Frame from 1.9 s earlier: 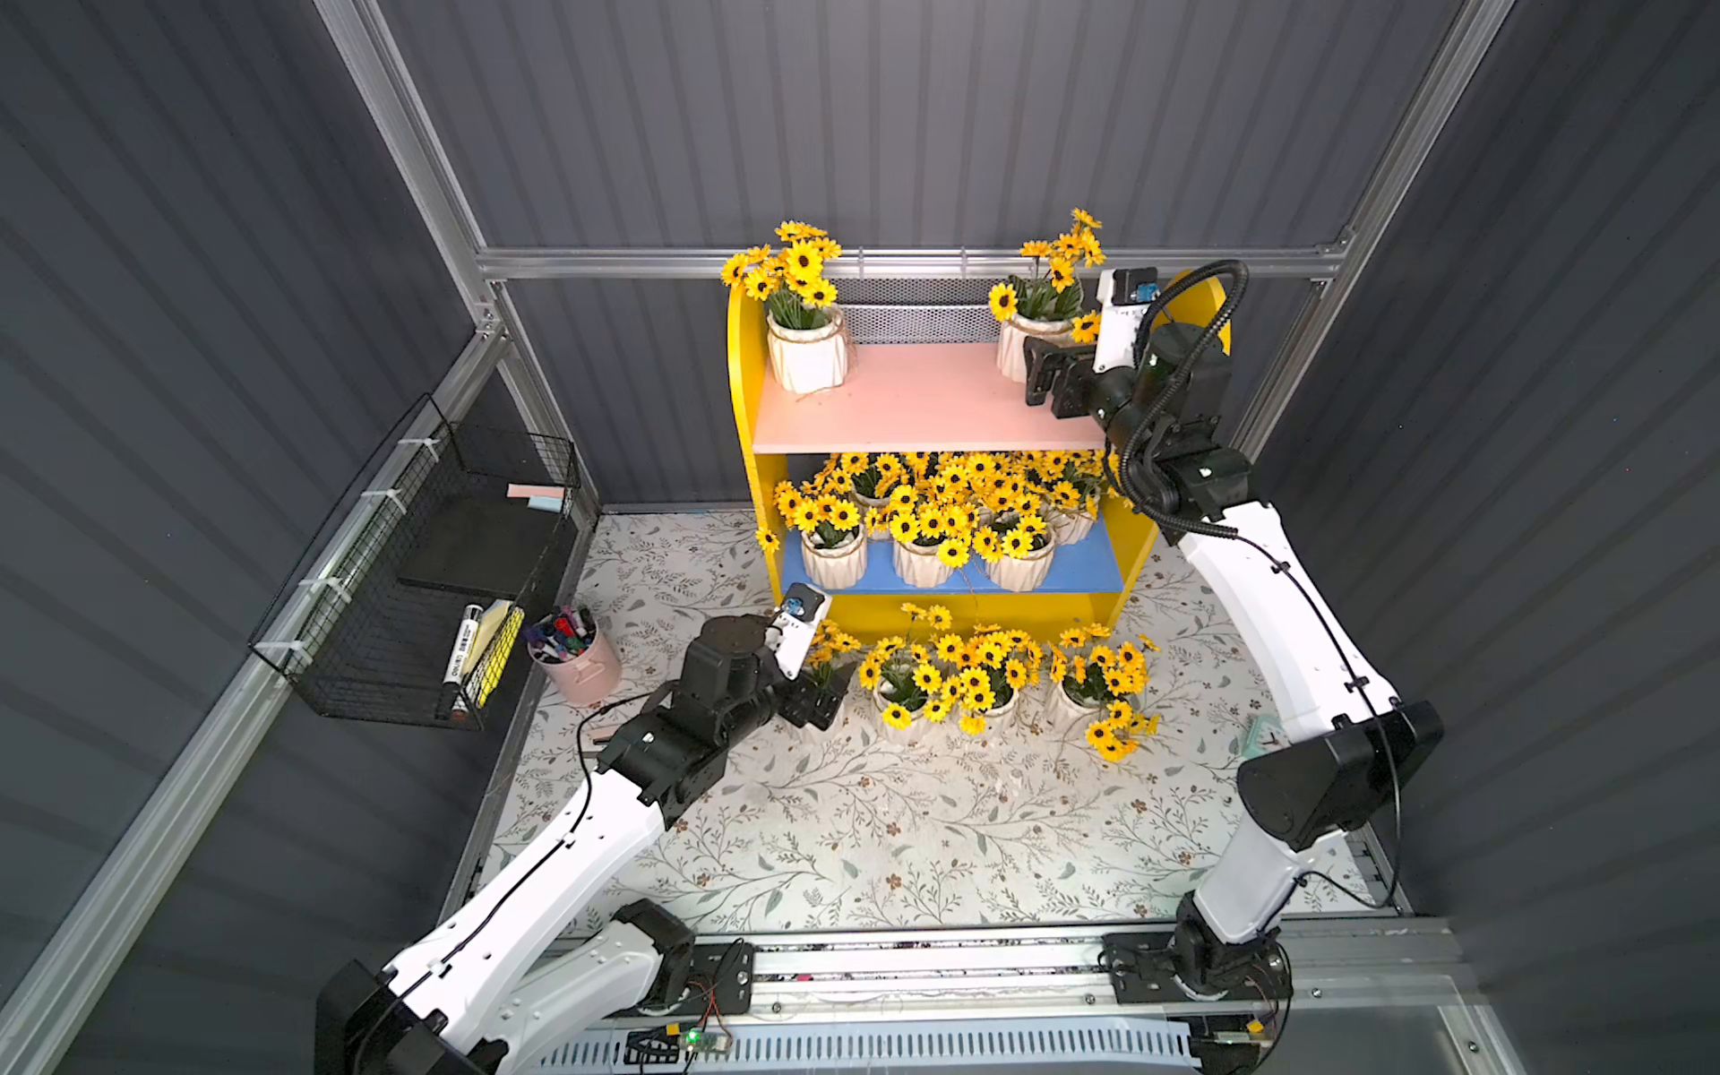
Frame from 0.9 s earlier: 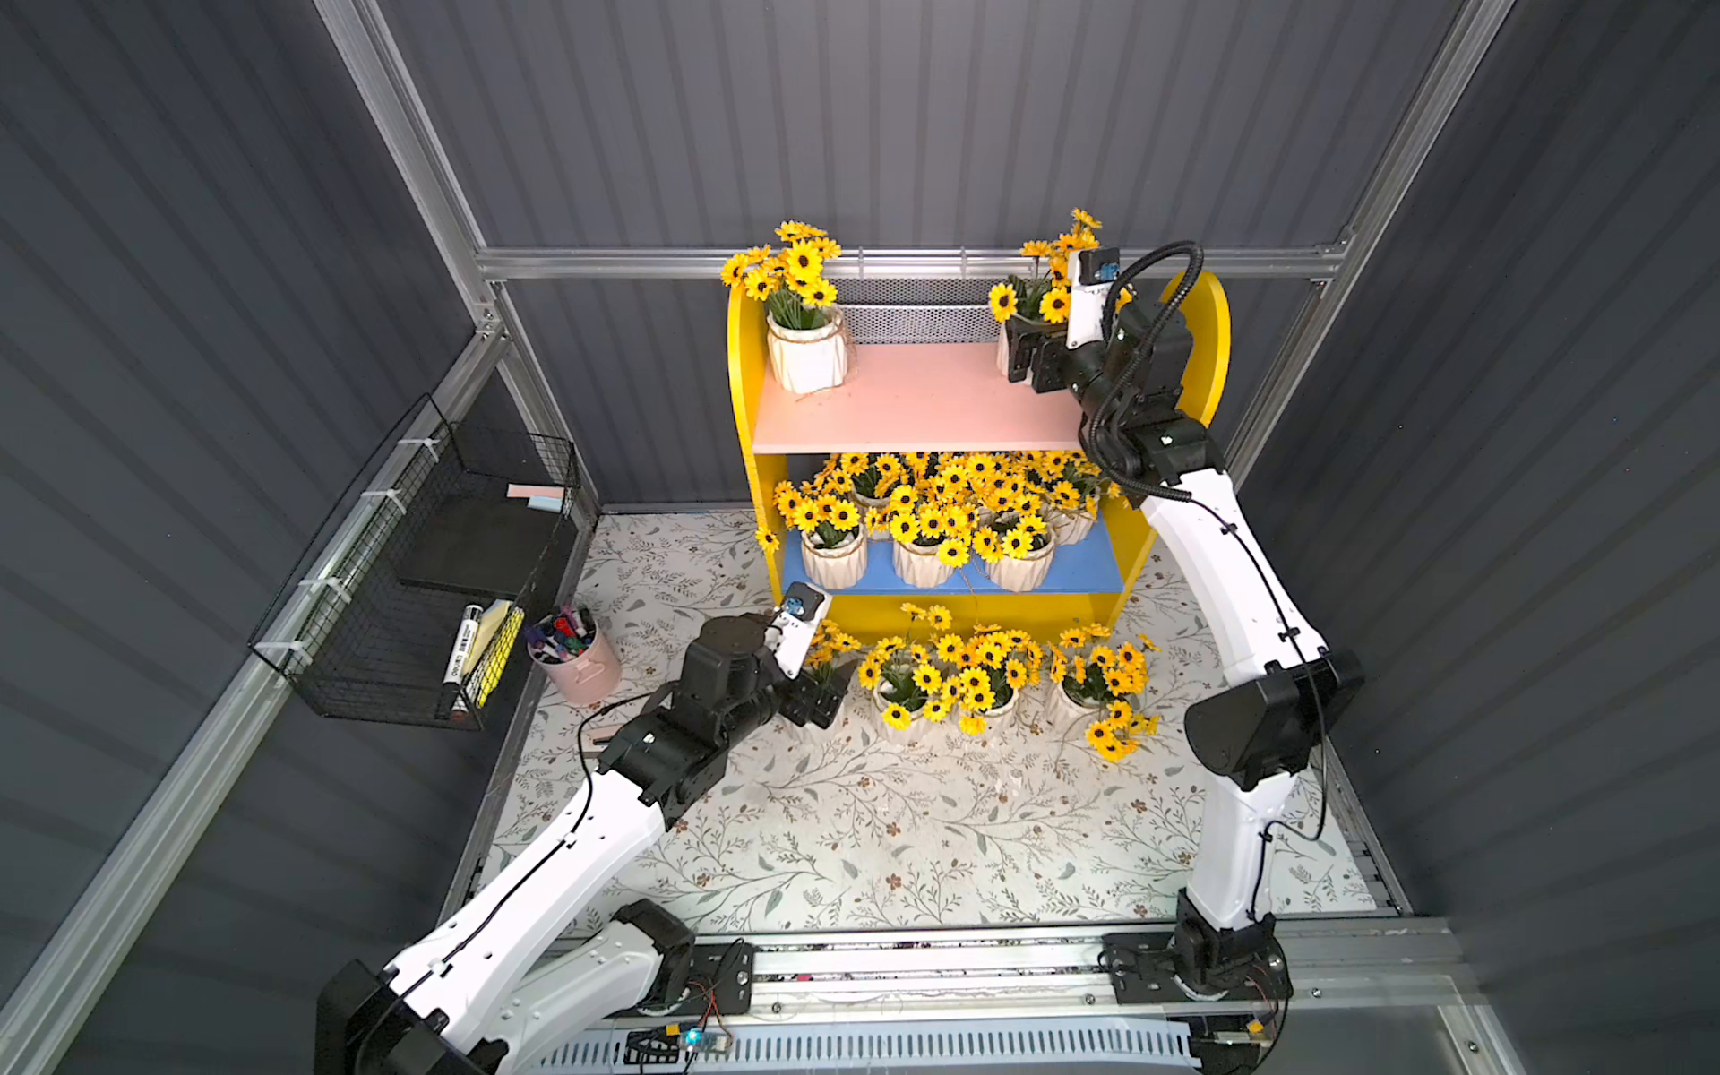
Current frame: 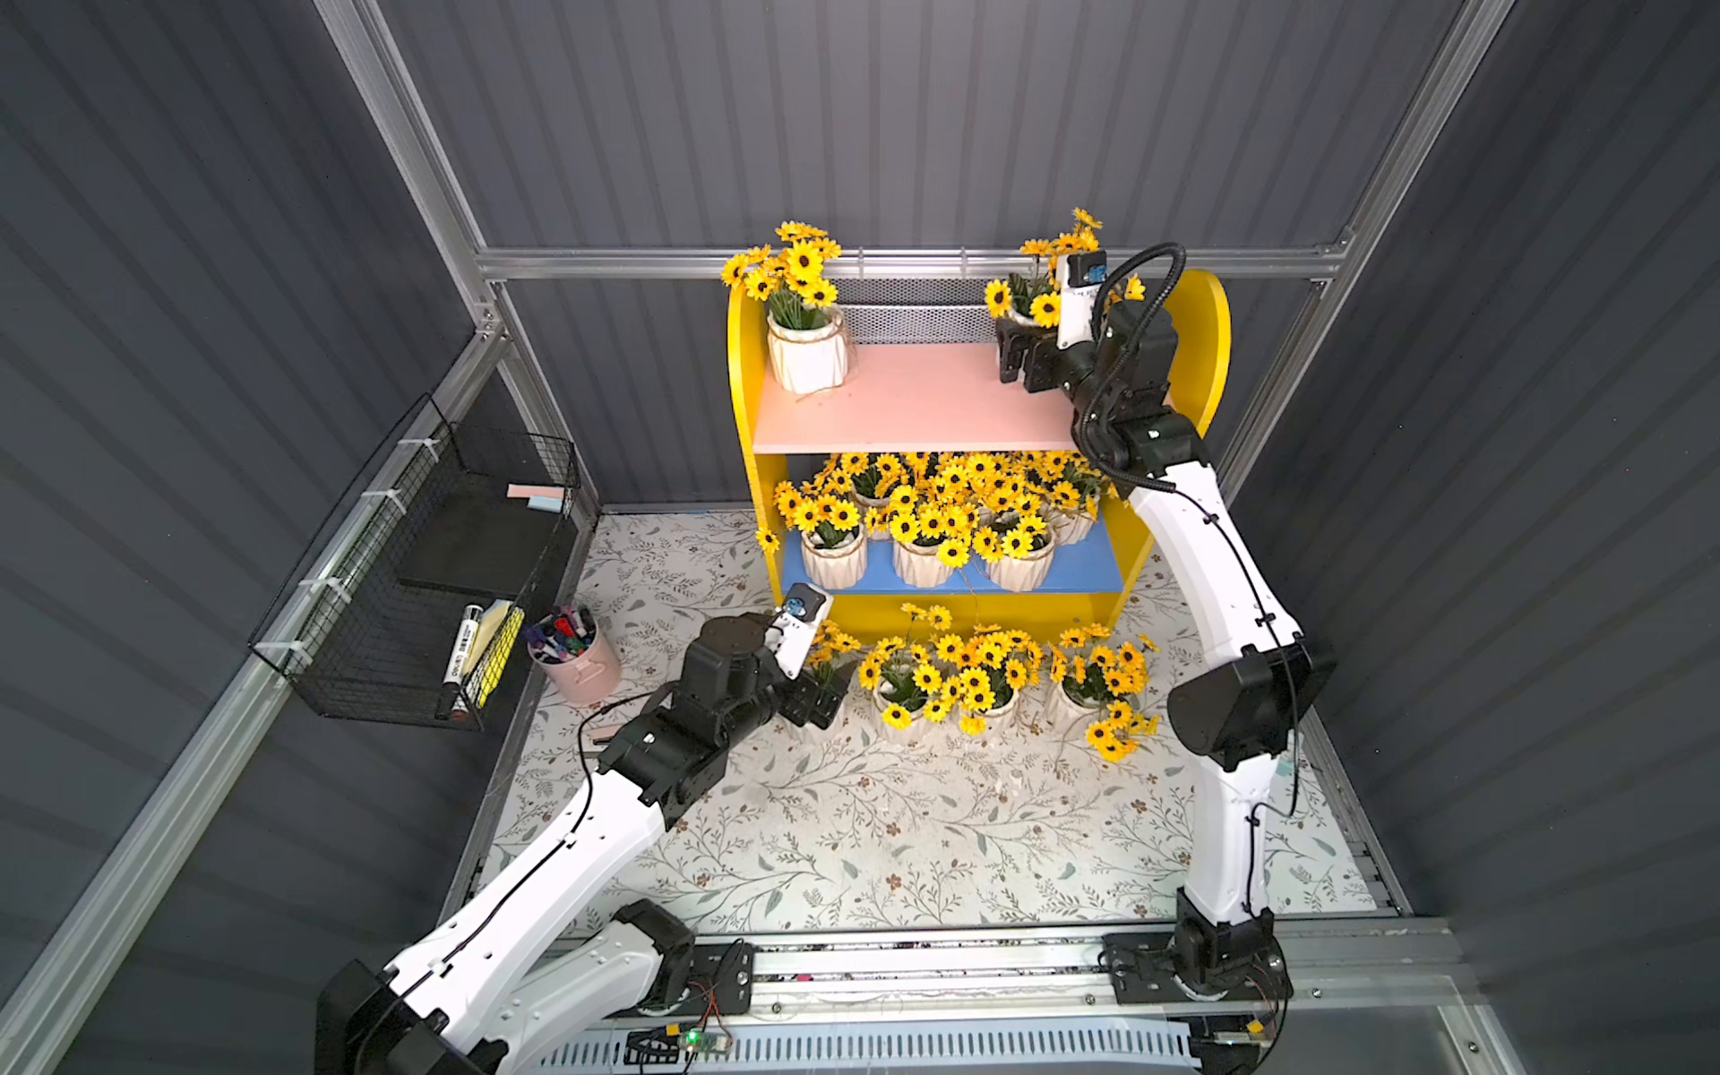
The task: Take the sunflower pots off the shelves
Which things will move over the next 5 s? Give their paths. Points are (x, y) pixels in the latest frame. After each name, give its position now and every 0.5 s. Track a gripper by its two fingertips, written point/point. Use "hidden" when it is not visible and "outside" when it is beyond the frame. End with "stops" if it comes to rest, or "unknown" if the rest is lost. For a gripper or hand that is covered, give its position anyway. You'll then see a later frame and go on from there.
white sunflower pot: (1043, 301) (1043, 301) (1032, 322) (1025, 325) (982, 433) (929, 567) (876, 701) (848, 744) (827, 765) (812, 769) (800, 769)
left gripper: (822, 658)/(857, 669) (822, 658)/(857, 669) (817, 658)/(852, 672) (801, 654)/(832, 674) (786, 641)/(812, 661) (771, 626)/(792, 644) (756, 610)/(773, 627) (754, 633)/(769, 653) (755, 665)/(769, 689) stops
right gripper: (997, 328)/(1067, 322) (997, 328)/(1067, 322) (981, 360)/(1051, 352) (974, 371)/(1044, 363) (941, 482)/(1003, 467) (902, 619)/(954, 593) (863, 755)/(905, 719) (836, 796)/(877, 758) (813, 814)/(854, 776) (803, 815)/(842, 778) (796, 813)/(833, 776)

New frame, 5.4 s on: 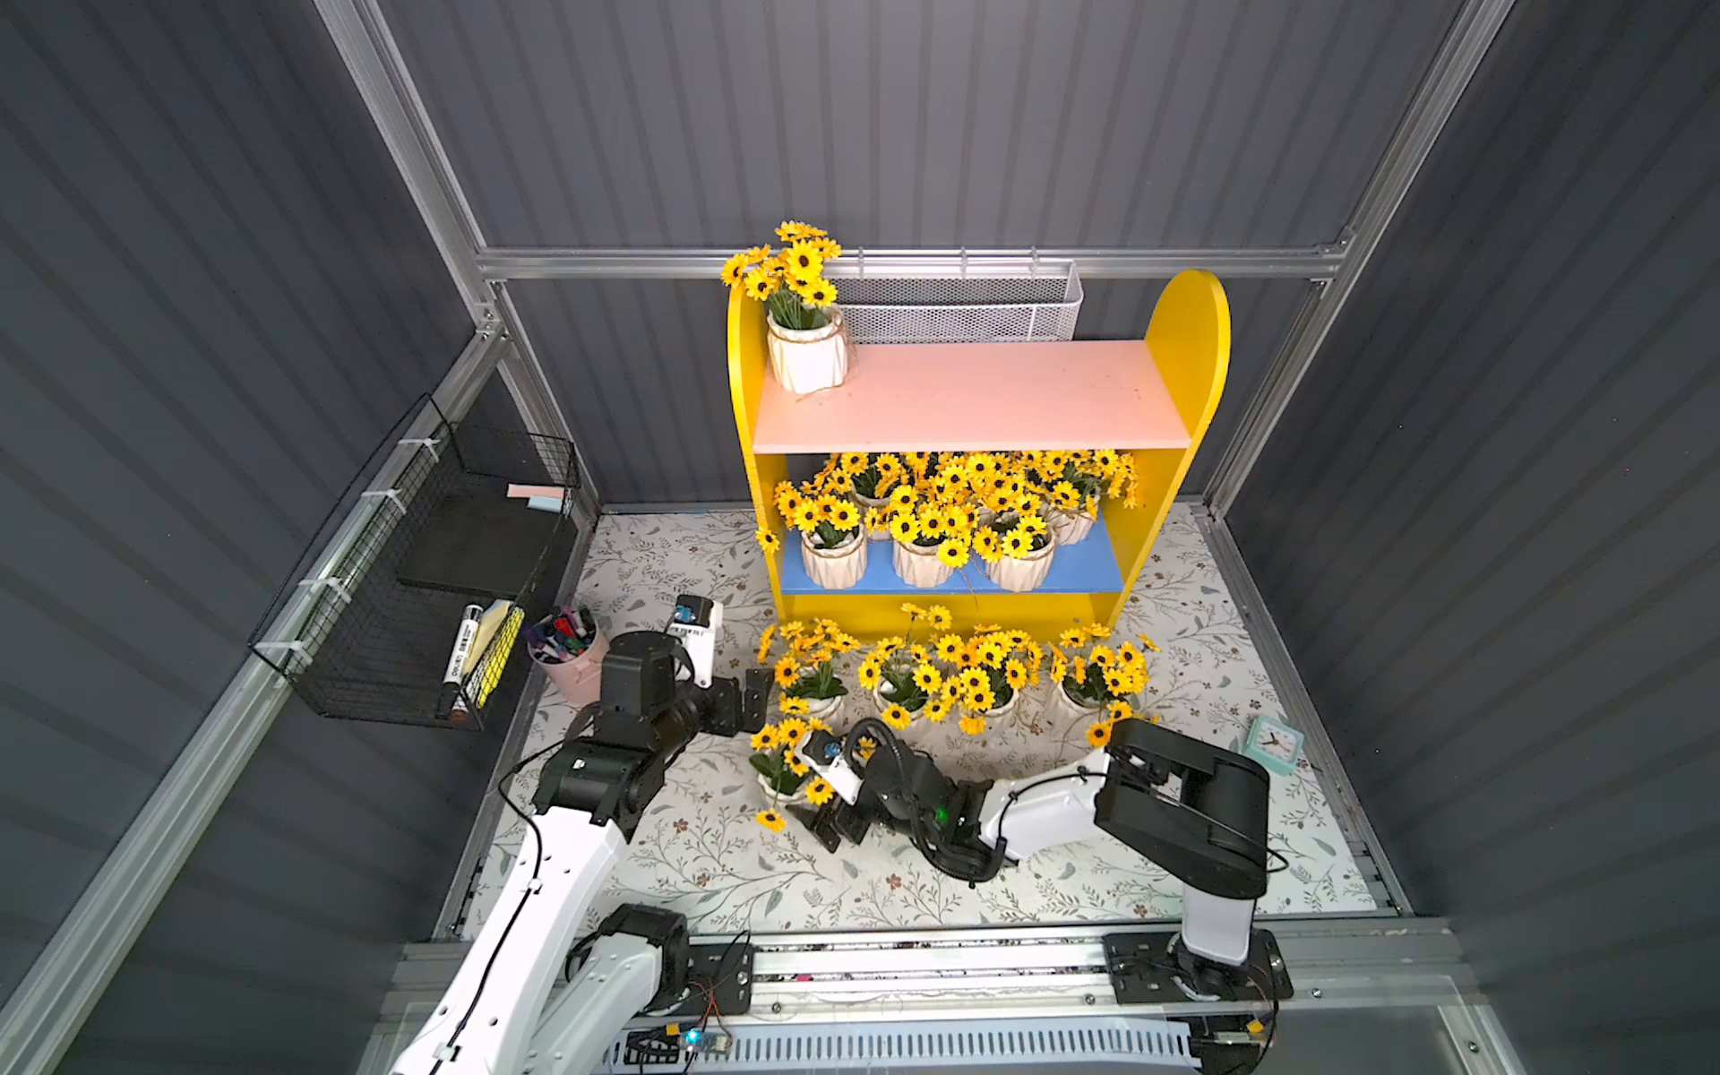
left gripper: (755, 675)/(769, 696) (802, 586)/(837, 597) (875, 453)/(917, 461) (862, 405)/(919, 417) (807, 379)/(898, 393) (757, 363)/(881, 371) (761, 359)/(880, 365) (765, 352)/(878, 360) (776, 351)/(875, 359) (786, 350)/(872, 358) (795, 343)/(871, 349)
right gripper: (790, 812)/(825, 774) (858, 830)/(891, 799) (890, 812)/(929, 786) (913, 785)/(955, 765) (930, 765)/(973, 749) (937, 757)/(980, 742) (941, 752)/(984, 739) stops

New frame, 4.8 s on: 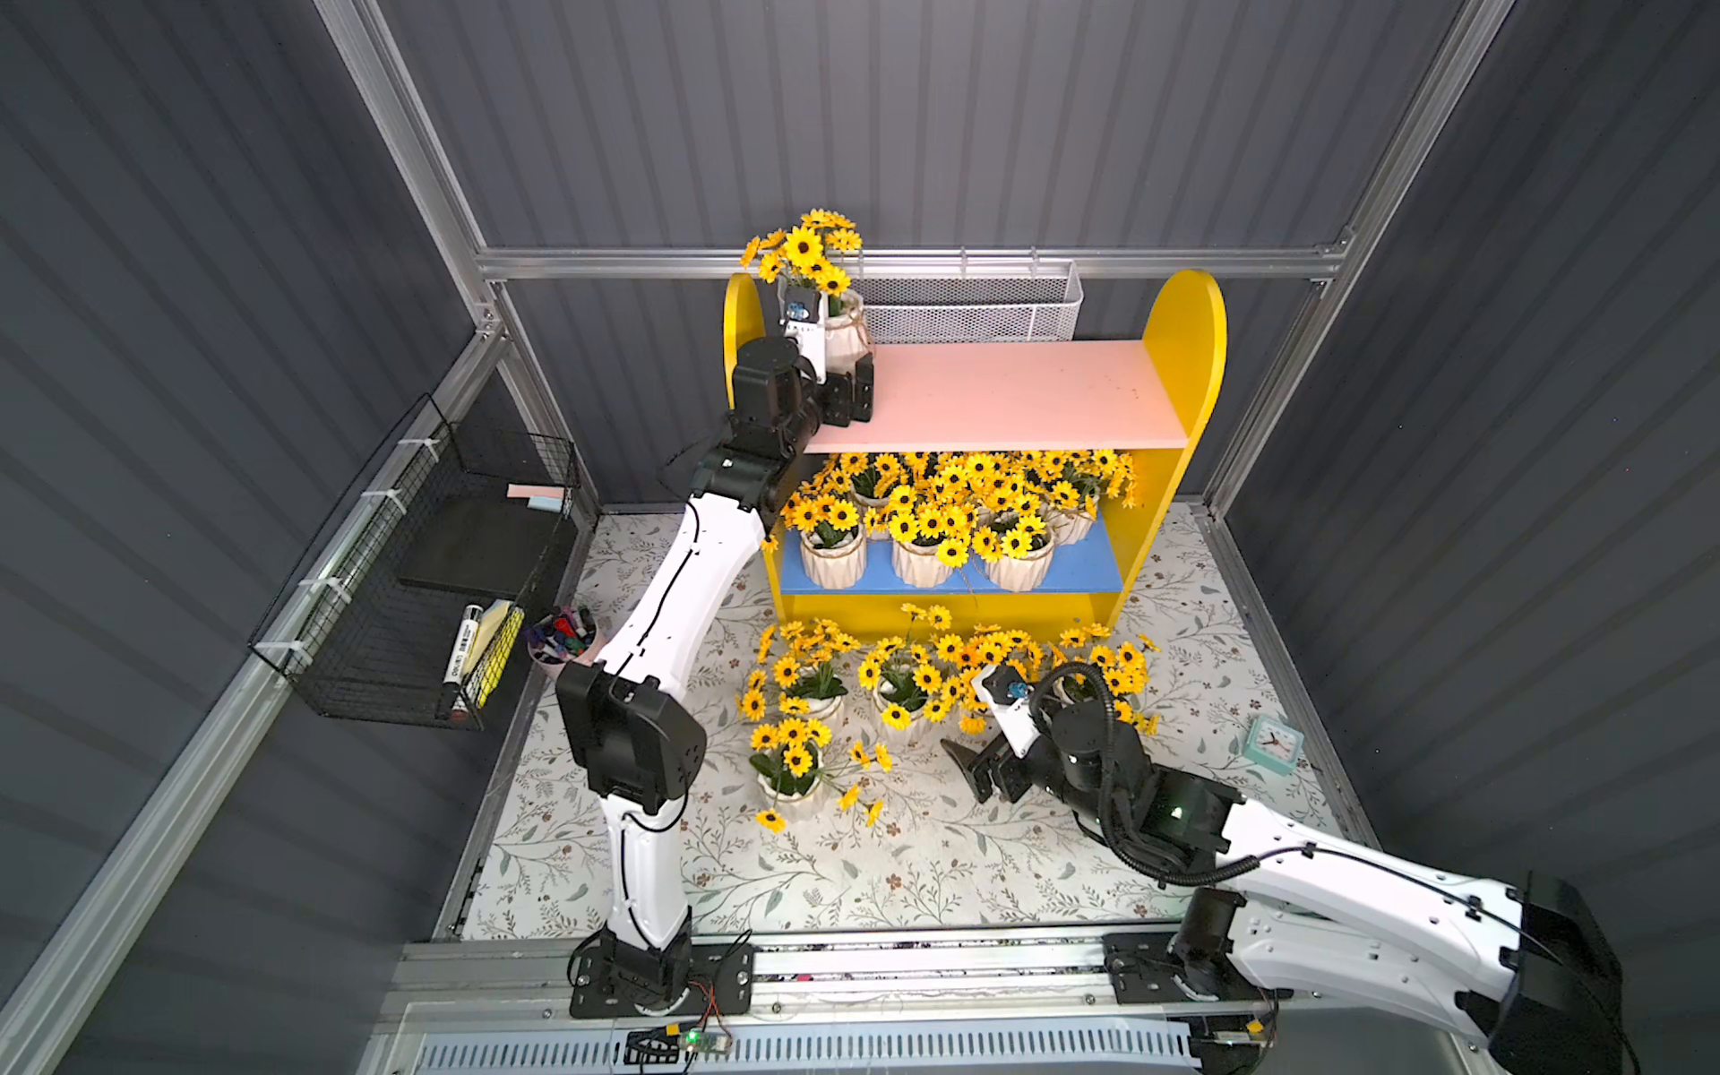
white sunflower pot: (817, 293) (817, 288) (817, 286) (817, 286) (819, 290) (835, 305) (883, 334) (916, 355) (933, 454) (954, 611) (996, 694)
left gripper: (793, 349)/(871, 357) (798, 333)/(871, 336) (798, 327)/(871, 326) (798, 326)/(871, 324) (799, 330)/(872, 328) (813, 346)/(889, 350) (858, 377)/(936, 388) (888, 400)/(963, 412) (898, 500)/(972, 522) (915, 646)/(978, 679) (957, 717)/(1004, 759)
right gripper: (943, 744)/(986, 731) (943, 742)/(986, 728) (945, 737)/(988, 724) (946, 735)/(989, 722) (947, 732)/(990, 719) (952, 725)/(995, 713) (964, 714)/(1006, 702) (997, 685)/(1035, 679) (1037, 654)/(1068, 657) (1081, 620)/(1101, 636) (1102, 611)/(1120, 629)

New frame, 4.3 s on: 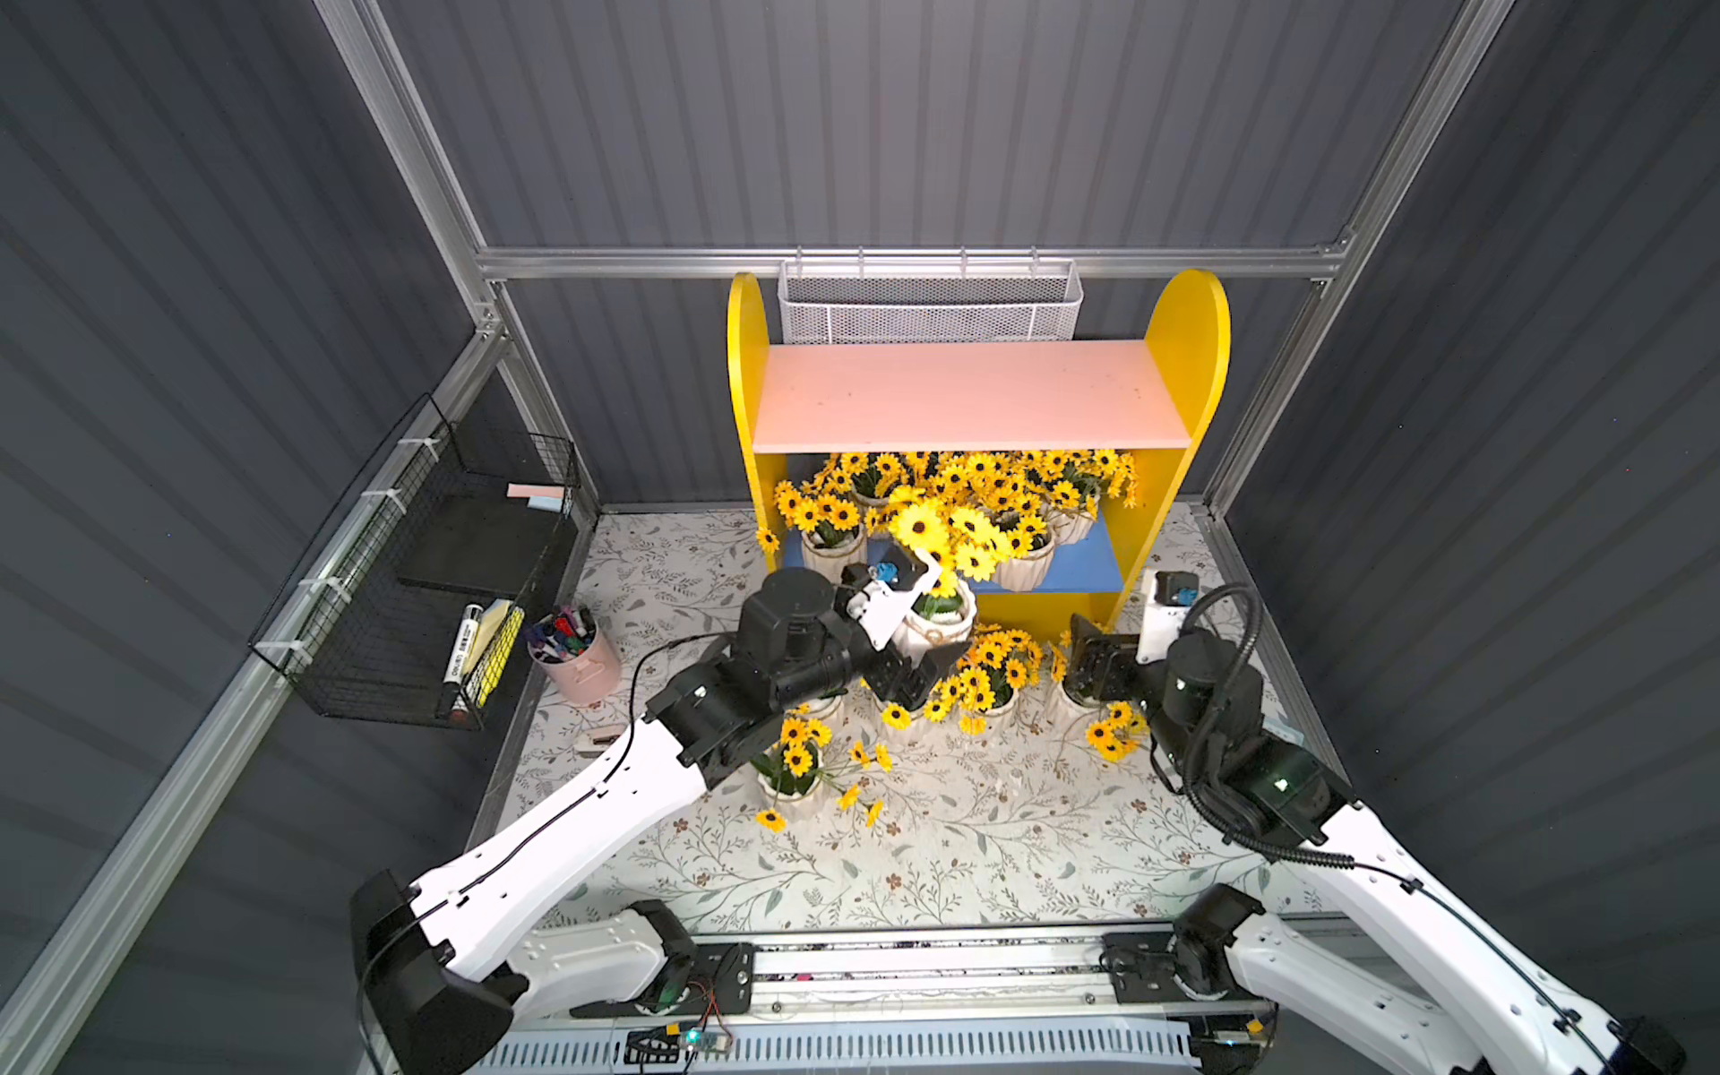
white sunflower pot: (938, 578) (979, 661) (1021, 744) (1053, 776) (1080, 774) stops
left gripper: (898, 618)/(967, 648) (940, 689)/(993, 727) (983, 759)/(1019, 807) (1017, 787)/(1049, 837) (1045, 787)/(1083, 836) (1042, 787)/(1080, 836) (1039, 789)/(1078, 838) (1038, 792)/(1080, 844) (1036, 794)/(1075, 847) (1033, 795)/(1067, 849) (1001, 777)/(1030, 827)
right gripper: (1072, 623)/(1094, 640) (1094, 615)/(1113, 632) (1115, 606)/(1132, 624) (1122, 600)/(1138, 619) (1121, 597)/(1137, 615) (1117, 597)/(1133, 615) (1117, 598)/(1133, 617) (1122, 601)/(1138, 620) (1125, 606)/(1141, 625) stops

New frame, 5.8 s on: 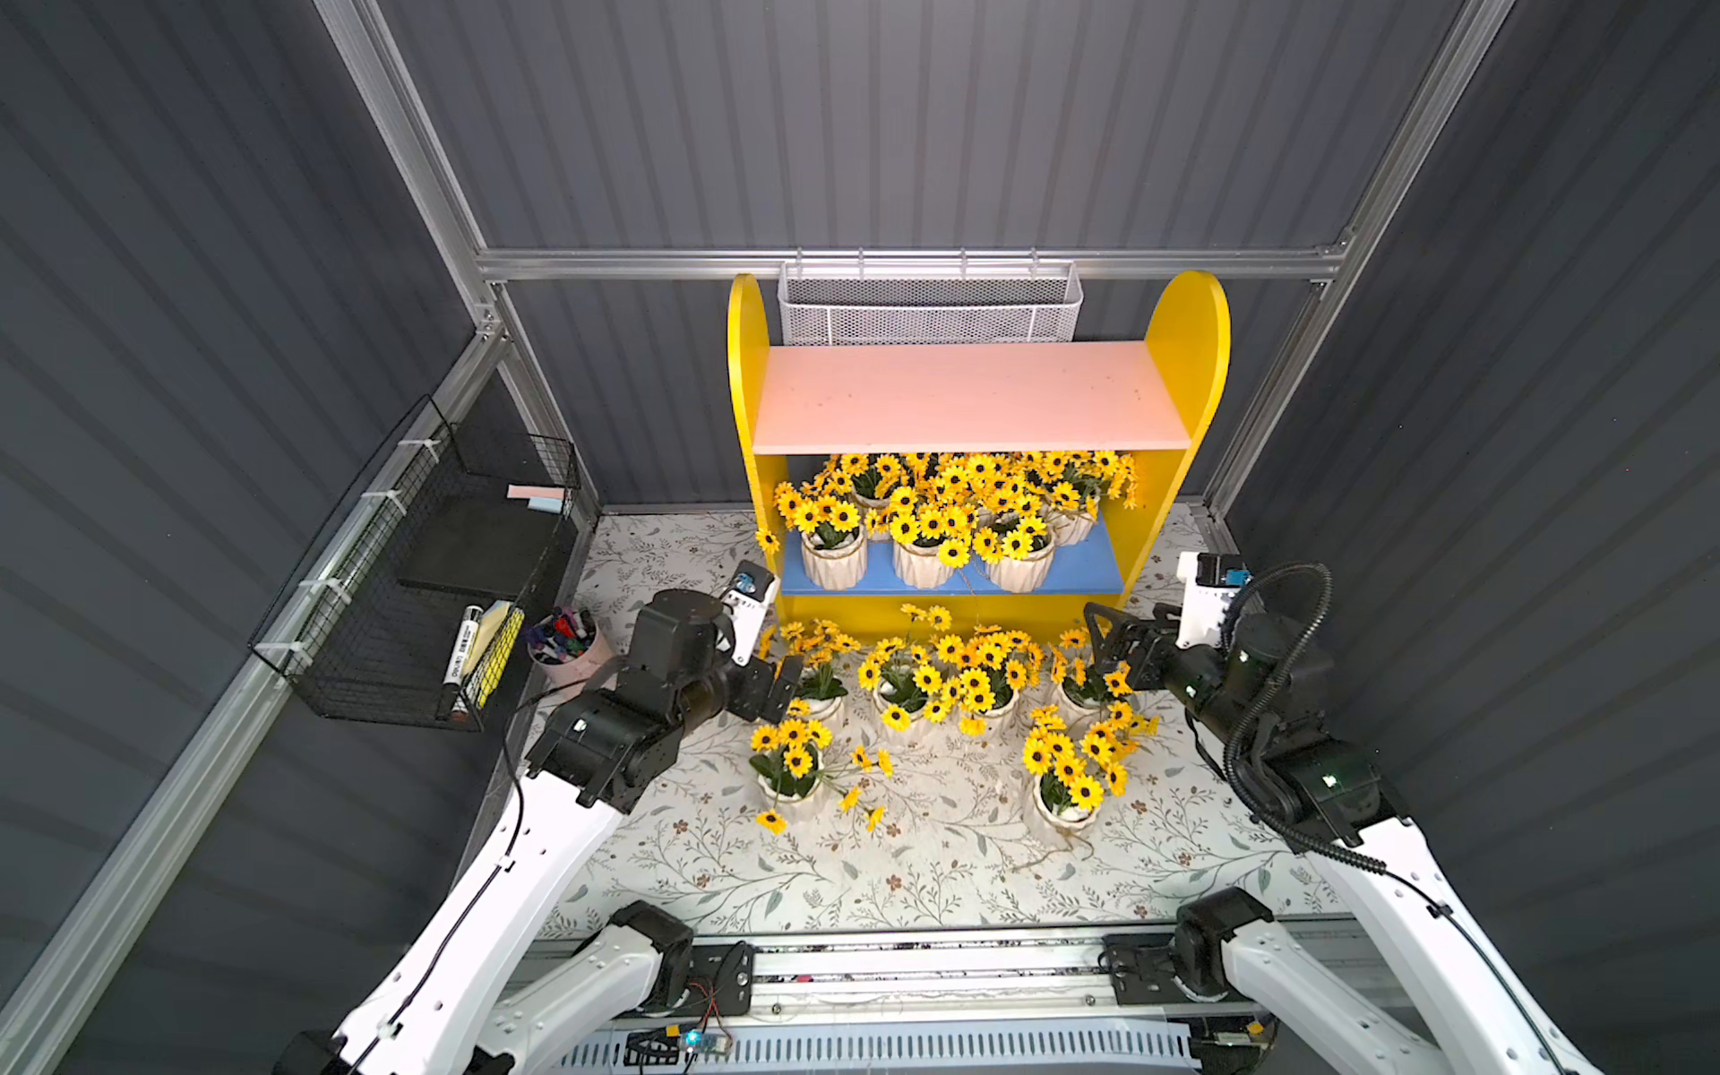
white sunflower pot: (1016, 546) (1016, 546) (1016, 546) (1016, 544) (1016, 541) (1016, 544) (1016, 551) (1030, 574) (1051, 602) (1002, 715) (941, 802)
left gripper: (771, 653)/(801, 666) (769, 634)/(791, 649) (778, 631)/(797, 647) (785, 634)/(805, 650) (785, 634)/(806, 650) (787, 635)/(808, 651) (790, 637)/(812, 653) (800, 642)/(823, 658) (809, 648)/(833, 661) (801, 650)/(825, 666) (787, 648)/(808, 664)
right gripper: (1086, 610)/(1115, 615) (1045, 583)/(1075, 581) (1015, 564)/(1051, 557) (1000, 557)/(1045, 549) (991, 556)/(1044, 548) (986, 559)/(1043, 552) (986, 564)/(1043, 559) (1002, 592)/(1059, 586) (1021, 629)/(1080, 621) (978, 761)/(1037, 731) (934, 853)/(976, 815)

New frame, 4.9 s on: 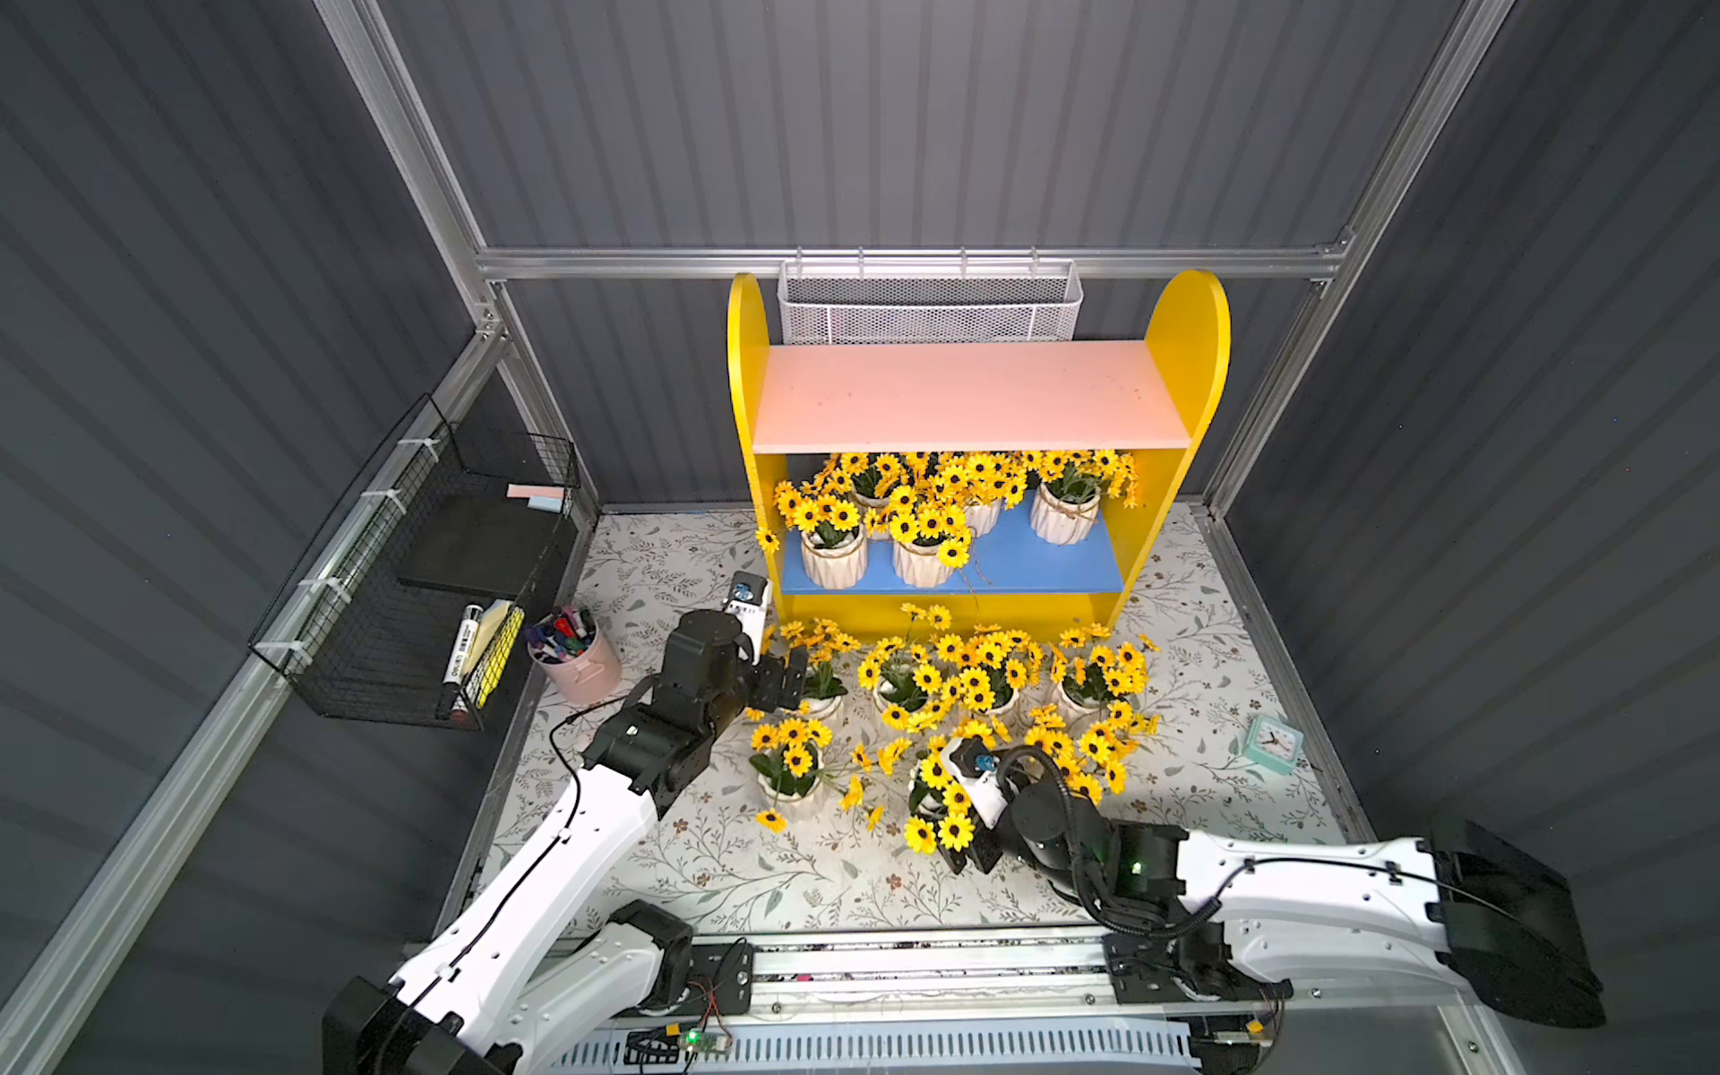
white sunflower pot: (951, 804) (898, 797) (871, 793) stops
left gripper: (787, 648)/(809, 664) (783, 648)/(804, 664) (782, 648)/(804, 664) (782, 648)/(804, 664) (776, 662)/(795, 679) (748, 693)/(762, 711) (732, 642)/(749, 668) (678, 547)/(704, 572) (690, 537)/(731, 545) (706, 561)/(748, 567) (722, 585)/(764, 589)
right gripper: (943, 855)/(986, 817) (899, 846)/(935, 806) (873, 840)/(910, 802) (872, 827)/(910, 795) (912, 795)/(949, 771) (963, 699)/(1005, 691) (984, 616)/(1023, 616) (945, 574)/(985, 566) (917, 556)/(962, 548) (905, 556)/(953, 548) (892, 556)/(943, 548)

